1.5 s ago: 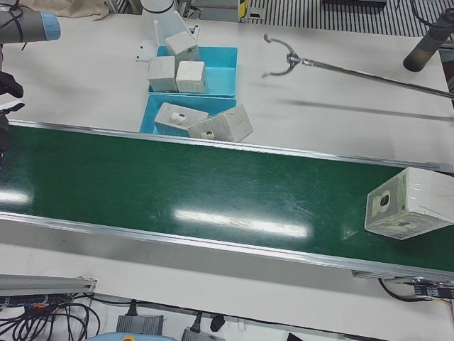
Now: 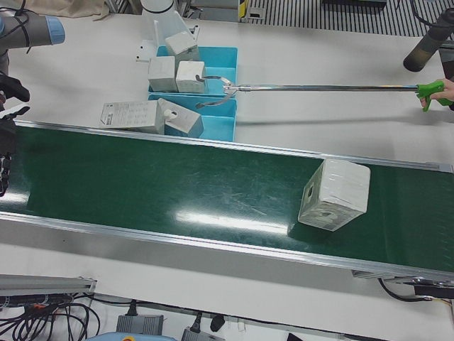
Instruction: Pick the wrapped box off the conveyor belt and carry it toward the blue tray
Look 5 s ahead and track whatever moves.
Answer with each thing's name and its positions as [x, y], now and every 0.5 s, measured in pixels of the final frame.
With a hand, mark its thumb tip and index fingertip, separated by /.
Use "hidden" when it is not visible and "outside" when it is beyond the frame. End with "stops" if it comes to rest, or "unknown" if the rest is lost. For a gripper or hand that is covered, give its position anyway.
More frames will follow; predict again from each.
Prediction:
large plastic-wrapped white box: [333, 195] [313, 192] [291, 189] [268, 187] [244, 184] [218, 181] [191, 178] [164, 175] [148, 173] [130, 171] [105, 168]
reacher tool with green handle: [326, 89] [314, 102] [316, 94] [318, 85] [320, 77] [322, 70] [323, 65] [323, 81] [319, 93] [318, 96] [328, 80]
small white carton: [133, 118] [133, 118] [149, 102] [165, 86] [180, 73] [195, 65] [208, 58] stops
small white carton: [175, 119] [175, 119] [175, 119] [175, 119] [175, 119] [175, 119] [175, 119] [175, 119] [175, 119] [180, 111] [196, 89]
five-fingered robot hand: [30, 108]/[2, 195] [36, 111]/[9, 197] [38, 111]/[10, 197] [39, 112]/[11, 197] [39, 109]/[12, 196] [38, 103]/[11, 191] [36, 98]/[10, 186] [26, 108]/[1, 165] [25, 110]/[0, 165] [25, 110]/[0, 169] [26, 109]/[0, 177]
human hand: [436, 83]/[423, 105] [432, 94]/[416, 118] [433, 95]/[418, 118] [433, 96]/[419, 118] [432, 92]/[418, 114] [430, 85]/[415, 105] [429, 78]/[414, 98] [448, 82]/[436, 103] [441, 83]/[427, 110] [437, 83]/[423, 112] [443, 79]/[434, 104]

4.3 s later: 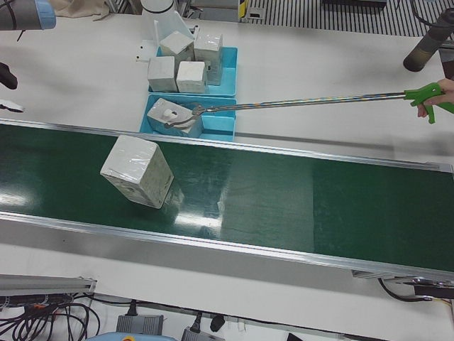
large plastic-wrapped white box: [138, 172] [113, 169] [89, 166] [65, 163] [47, 161] [29, 159] [13, 156] [14, 137] [15, 118] [58, 99] [116, 80]
reacher tool with green handle: [315, 102] [325, 86] [334, 70] [343, 55] [346, 62] [348, 70] [350, 76] [347, 74] [345, 71] [344, 68] [345, 65]
small white carton: [175, 119] [191, 96] [206, 74] [221, 53] [219, 61] [217, 69] [215, 76] stops
five-fingered robot hand: [24, 110]/[0, 167] [26, 109]/[0, 174] [27, 108]/[0, 181] [29, 108]/[0, 188] [29, 115]/[4, 189] [30, 122]/[8, 189] [29, 127]/[12, 187] [24, 113]/[14, 167] [19, 98]/[16, 146] [59, 78]/[64, 126] [117, 56]/[129, 105]
human hand: [435, 84]/[419, 114] [441, 80]/[430, 106] [447, 77]/[441, 99] [453, 74]/[451, 91] [453, 79]/[451, 96] [453, 84]/[451, 101] [453, 88]/[450, 105] [452, 86]/[441, 104] [451, 84]/[432, 103] [452, 81]/[434, 101] [453, 78]/[440, 98]

